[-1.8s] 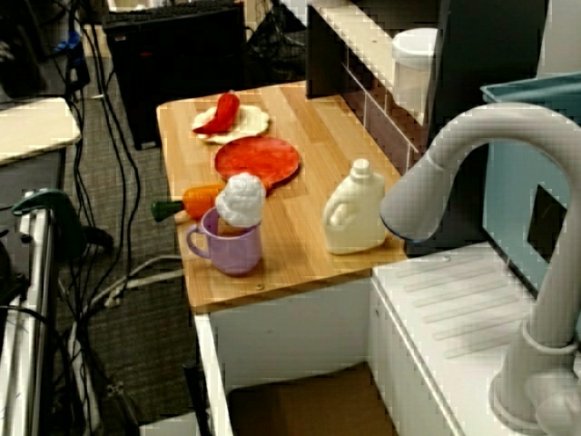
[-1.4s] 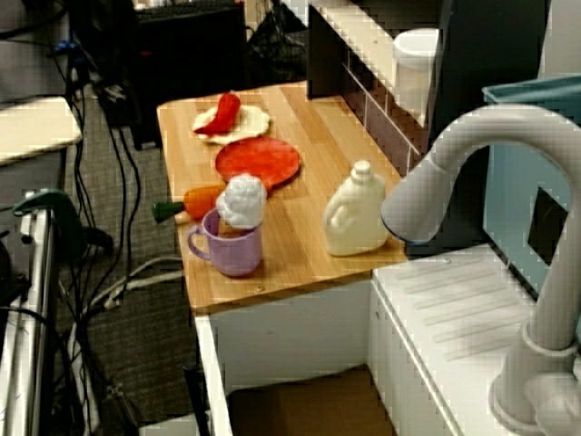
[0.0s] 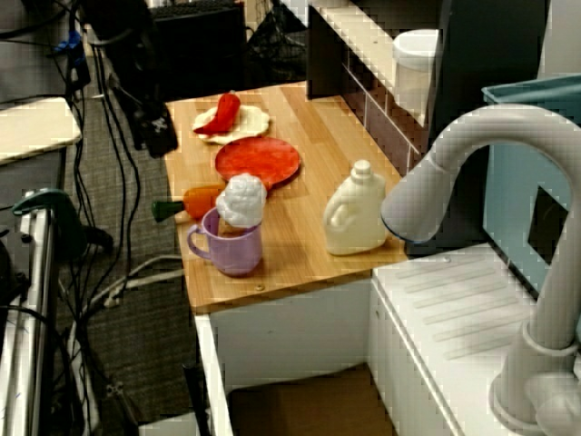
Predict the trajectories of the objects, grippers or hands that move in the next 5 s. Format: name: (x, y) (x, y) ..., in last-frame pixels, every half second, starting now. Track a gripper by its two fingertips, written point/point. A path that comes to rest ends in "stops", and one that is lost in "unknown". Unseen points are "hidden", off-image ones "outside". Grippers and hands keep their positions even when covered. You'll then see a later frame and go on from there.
orange toy carrot: (211, 200) (211, 200) (211, 200) (211, 200) (211, 200) (210, 199) (207, 195) (199, 188) (190, 163) (199, 103) (232, 93)
black robot gripper: (142, 144)/(163, 154) (162, 138)/(188, 157) (163, 136)/(192, 159) (180, 158)/(211, 179) (191, 173)/(221, 195) (190, 180)/(219, 203) (189, 188)/(218, 209) (189, 184)/(210, 204) (183, 161)/(205, 179) (192, 100)/(213, 118) (225, 91)/(246, 107)

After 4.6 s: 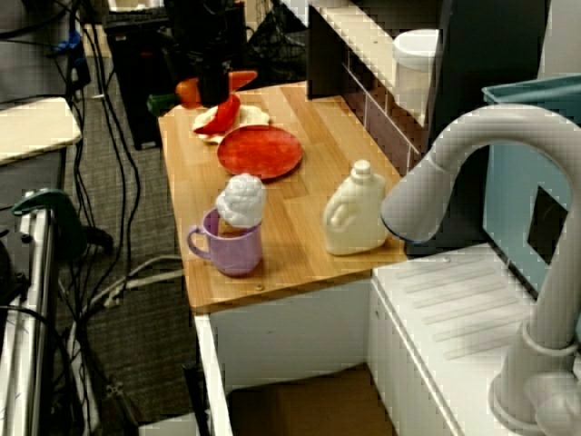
orange toy carrot: (201, 91) (236, 97) (245, 118) (239, 141) (241, 154) stops
black robot gripper: (193, 88)/(215, 105) (228, 94)/(250, 111) (233, 114)/(260, 132) (225, 134)/(253, 153) (218, 139)/(251, 155) (205, 113)/(239, 122) (192, 103)/(228, 109) (180, 100)/(218, 106) (185, 102)/(223, 108) (193, 105)/(231, 112) (202, 108)/(239, 116)

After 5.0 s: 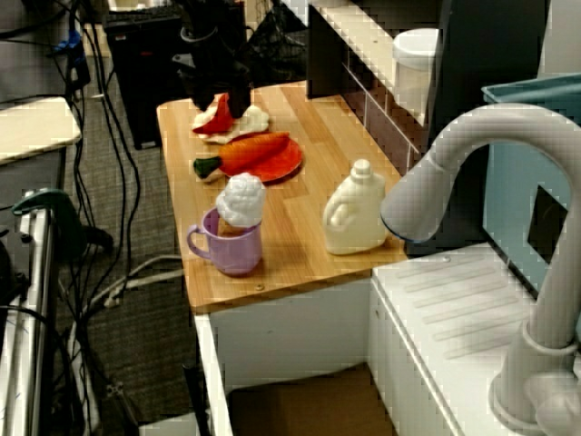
red chili pepper: (221, 115) (221, 117) (221, 119) (229, 113) (228, 112) (227, 111) (225, 117) (231, 129) (247, 145) (257, 157) (253, 159)
black robot gripper: (202, 108)/(239, 116) (201, 117)/(235, 127) (205, 122)/(231, 133) (215, 116)/(237, 128) (213, 115)/(236, 128) (212, 114)/(234, 129) (210, 119)/(232, 135) (215, 130)/(239, 146) (231, 142)/(256, 159) (240, 150)/(270, 166) (233, 149)/(267, 163)

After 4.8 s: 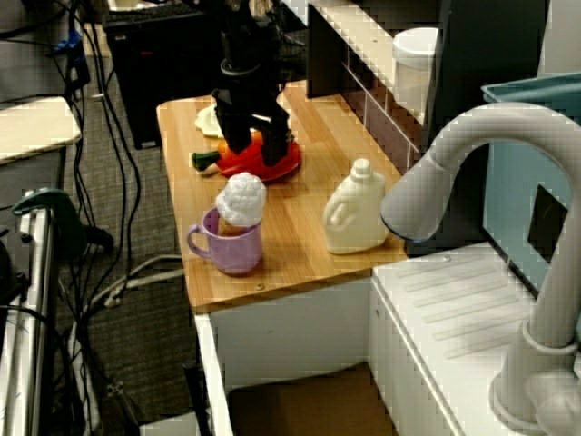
black robot gripper: (238, 152)/(273, 165) (226, 142)/(260, 155) (218, 119)/(253, 128) (228, 114)/(266, 128) (240, 109)/(280, 125) (251, 106)/(290, 123) (262, 121)/(301, 141) (274, 136)/(313, 159) (299, 151)/(335, 179) (313, 174)/(345, 205) (319, 180)/(349, 207)

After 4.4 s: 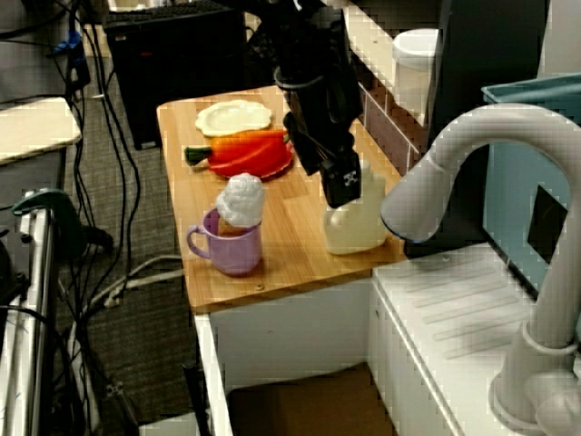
white toy milk jug: (355, 212) (354, 209) (353, 207) (349, 199) (335, 170) (316, 138) (285, 103) (252, 98) (221, 104) (209, 123) (203, 133)
black robot gripper: (312, 173)/(344, 204) (318, 178)/(348, 207) (324, 184)/(352, 210) (325, 183)/(351, 205) (307, 154)/(334, 172) (287, 119)/(313, 135) (255, 88)/(279, 103) (219, 86)/(241, 100) (184, 99)/(204, 112) (173, 121)/(191, 134) (169, 134)/(186, 147)

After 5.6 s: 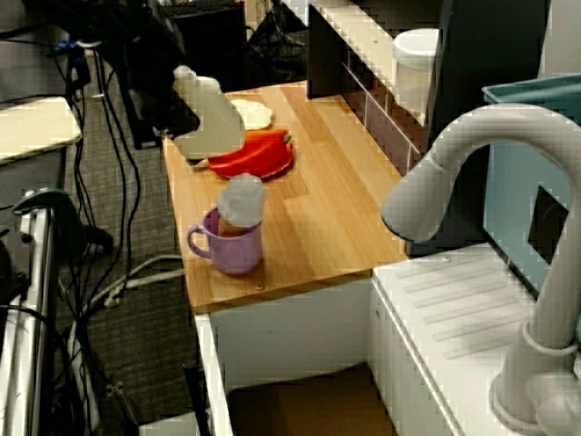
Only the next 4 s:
white toy milk jug: (206, 115) (218, 110) (218, 127) (221, 136) (222, 139) (223, 138) (225, 135) (241, 99) (257, 63)
black robot gripper: (172, 115)/(190, 128) (187, 112)/(205, 124) (187, 130)/(205, 142) (190, 139)/(209, 151) (192, 143)/(211, 155) (192, 141)/(211, 154) (195, 137)/(214, 149) (210, 98)/(230, 110) (225, 58)/(245, 72)

